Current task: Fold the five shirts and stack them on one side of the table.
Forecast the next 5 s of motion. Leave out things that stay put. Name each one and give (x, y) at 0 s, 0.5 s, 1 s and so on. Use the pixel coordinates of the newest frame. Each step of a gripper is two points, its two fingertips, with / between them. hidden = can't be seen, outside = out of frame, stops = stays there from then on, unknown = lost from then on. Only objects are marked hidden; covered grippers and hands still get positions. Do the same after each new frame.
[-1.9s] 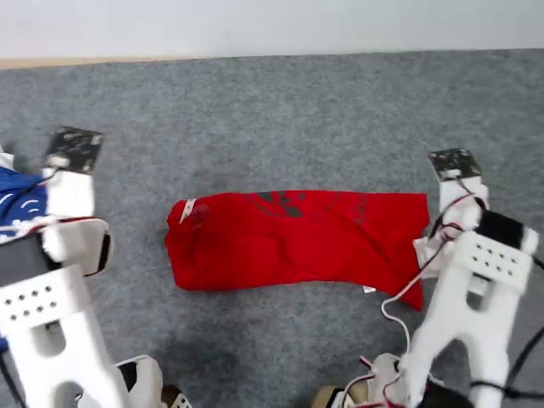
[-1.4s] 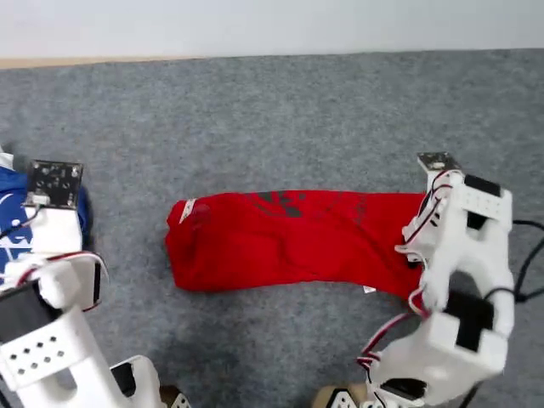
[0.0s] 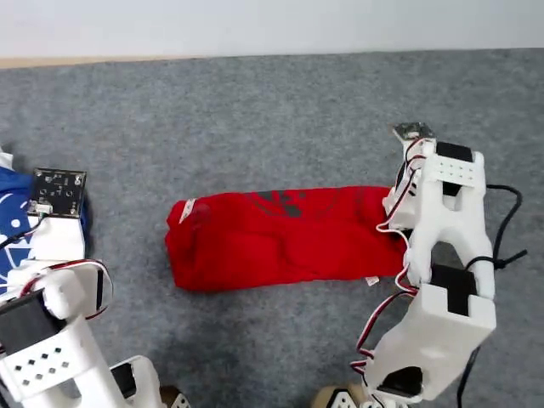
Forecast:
red shirt: (296, 237) (296, 237) (296, 237) (296, 237) (288, 237) (278, 237) (261, 238) (250, 240) (242, 240) (239, 239) (236, 239)
right gripper: (399, 213)/(422, 225) (399, 217)/(418, 225) (400, 220)/(413, 225) (401, 224)/(408, 225) (377, 215)/(384, 216) (346, 208)/(353, 209) (289, 212)/(296, 212) (242, 217)/(249, 216) (208, 232)/(215, 230) (195, 231)/(202, 228) (180, 233)/(188, 228)

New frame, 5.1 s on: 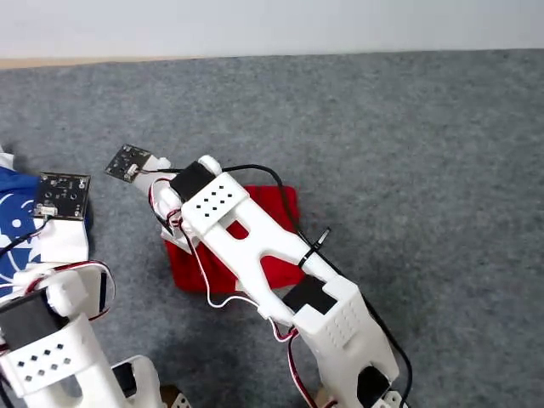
right gripper: (177, 234)/(184, 229) (173, 241)/(192, 226) (173, 229)/(191, 214) (196, 237)/(216, 222) (212, 249)/(231, 235) (205, 262)/(222, 248) (185, 269)/(201, 255) (180, 267)/(195, 252) (178, 278)/(193, 263) (181, 291)/(195, 276) (190, 253)/(206, 239)

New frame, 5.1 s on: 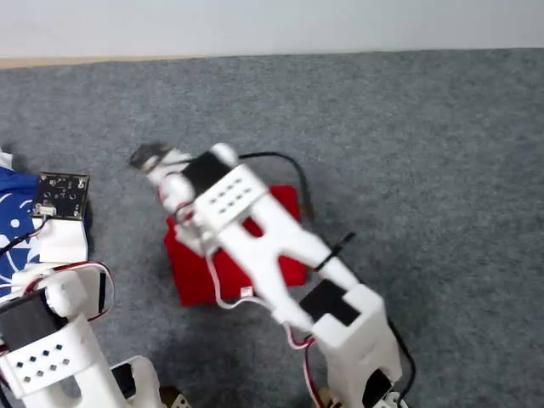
left gripper: (76, 252)/(86, 252) (58, 256)/(68, 254) (48, 262)/(59, 259) (48, 262)/(59, 259) (48, 262)/(59, 259) (48, 262)/(59, 259) (48, 262)/(59, 259) (64, 241)/(74, 241) (114, 216)/(127, 218) (172, 190)/(189, 195) (177, 221)/(185, 224)
right gripper: (196, 238)/(212, 225) (269, 241)/(284, 235) (281, 265)/(293, 260) (278, 280)/(288, 275) (268, 257)/(278, 252) (256, 241)/(267, 237) (244, 253)/(254, 248) (261, 205)/(271, 201) (315, 196)/(325, 195) (376, 201)/(386, 202) (395, 232)/(405, 235)

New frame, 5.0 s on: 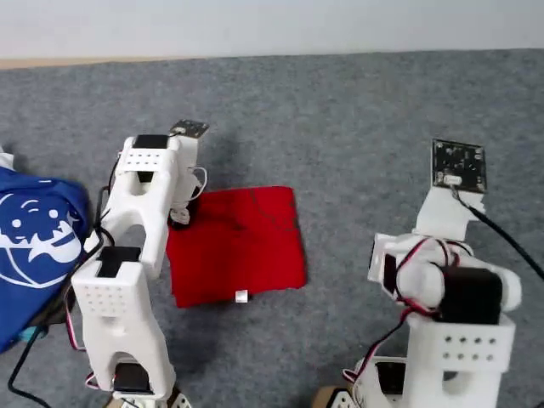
red shirt: (234, 244) (234, 245) (234, 246) (234, 246) (234, 246) (234, 246) (234, 246) (234, 246) (241, 240) (256, 226) (265, 213)
left gripper: (177, 221)/(185, 224) (180, 205)/(188, 209) (184, 207)/(193, 210) (183, 184)/(192, 189) (127, 223)/(137, 224) (58, 279)/(68, 276) (56, 318)/(66, 314) (84, 336)/(94, 332) (87, 337)/(97, 333) (87, 337)/(97, 332) (85, 333)/(95, 329)
right gripper: (395, 232)/(405, 235) (395, 233)/(405, 236) (395, 234)/(405, 236) (395, 234)/(405, 236) (361, 235)/(374, 240) (319, 237)/(335, 245) (290, 241)/(309, 252) (281, 247)/(296, 257) (296, 235)/(303, 239) (318, 201)/(325, 204) (318, 173)/(325, 176)

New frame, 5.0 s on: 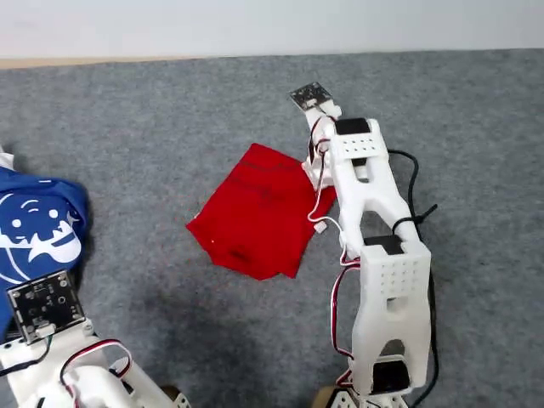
right gripper: (318, 173)/(325, 176) (300, 190)/(317, 190) (272, 222)/(288, 219) (244, 255)/(258, 248) (235, 236)/(249, 230) (262, 239)/(277, 237) (286, 230)/(305, 239) (295, 224)/(316, 236) (291, 219)/(314, 233) (286, 220)/(309, 234) (286, 219)/(309, 233)

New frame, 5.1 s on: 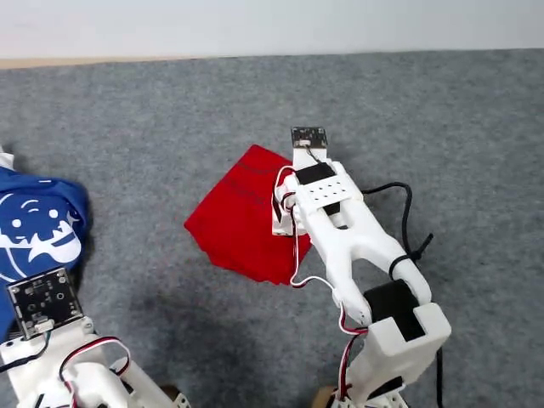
red shirt: (262, 215) (261, 214) (257, 212) (255, 210) (258, 209) (302, 214) (384, 226) (436, 236) (487, 245) (539, 255) (539, 255)
right gripper: (286, 219)/(309, 233) (283, 218)/(305, 232) (275, 216)/(293, 227) (277, 214)/(286, 219) (284, 209)/(290, 212) (337, 207)/(344, 210) (425, 218)/(432, 221) outside outside outside outside

